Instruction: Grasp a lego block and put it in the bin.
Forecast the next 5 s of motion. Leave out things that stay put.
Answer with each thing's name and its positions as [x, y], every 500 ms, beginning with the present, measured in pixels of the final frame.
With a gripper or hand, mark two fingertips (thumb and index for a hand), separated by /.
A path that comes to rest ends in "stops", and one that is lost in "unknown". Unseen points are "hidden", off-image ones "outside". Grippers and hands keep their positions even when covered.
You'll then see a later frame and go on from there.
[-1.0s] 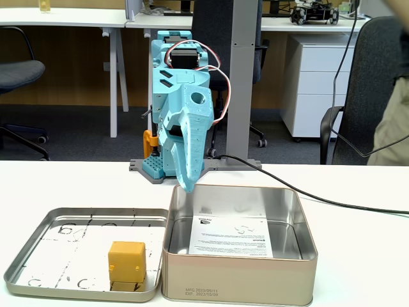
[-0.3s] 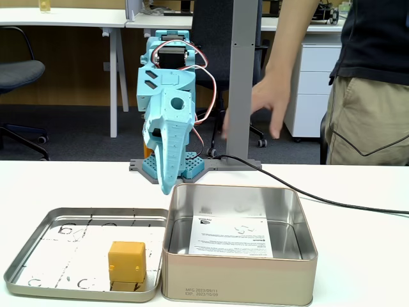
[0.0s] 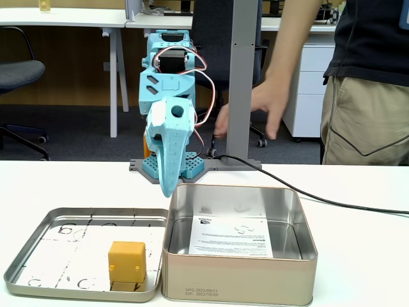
yellow block: [127, 262] [127, 262] [127, 262] [127, 262] [127, 262] [127, 262] [127, 262] [127, 262] [127, 262] [129, 262] [148, 246]
human hand: [271, 138]/[217, 136] [279, 138]/[220, 139] [290, 138]/[235, 142] [303, 136]/[258, 144] [310, 134]/[272, 145] [309, 131]/[273, 143] [308, 131]/[274, 143] [307, 133]/[276, 146] [306, 134]/[276, 148] [306, 135]/[278, 149] [310, 136]/[282, 152]
gripper: [161, 196]/[161, 196] [144, 198]/[144, 199] [131, 201]/[133, 204] [126, 219]/[137, 224] [126, 252]/[137, 246] [119, 269]/[131, 258] [117, 285]/[128, 269] [106, 295]/[119, 277] [105, 301]/[117, 281] [115, 299]/[121, 286] [125, 290]/[127, 286]

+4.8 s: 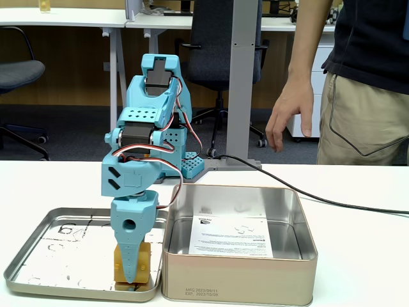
yellow block: [132, 262] [171, 221] [210, 179] [218, 184] [221, 204] [226, 212] [227, 219] [227, 223] stops
human hand: [307, 136]/[279, 151] [315, 137]/[287, 153] [323, 138]/[295, 155] [325, 137]/[297, 154] [324, 134]/[296, 152] [326, 134]/[297, 151] [328, 134]/[298, 152] [334, 130]/[304, 148] [344, 120]/[316, 138] outside outside
gripper: [125, 296]/[126, 291] [96, 233]/[99, 232] [178, 148]/[178, 151] [222, 212]/[219, 210] [229, 226]/[226, 224] [240, 235]/[232, 230] [244, 216]/[233, 218] [154, 201]/[160, 210] [101, 230]/[104, 231] [88, 235]/[88, 236] [91, 236]/[92, 236]

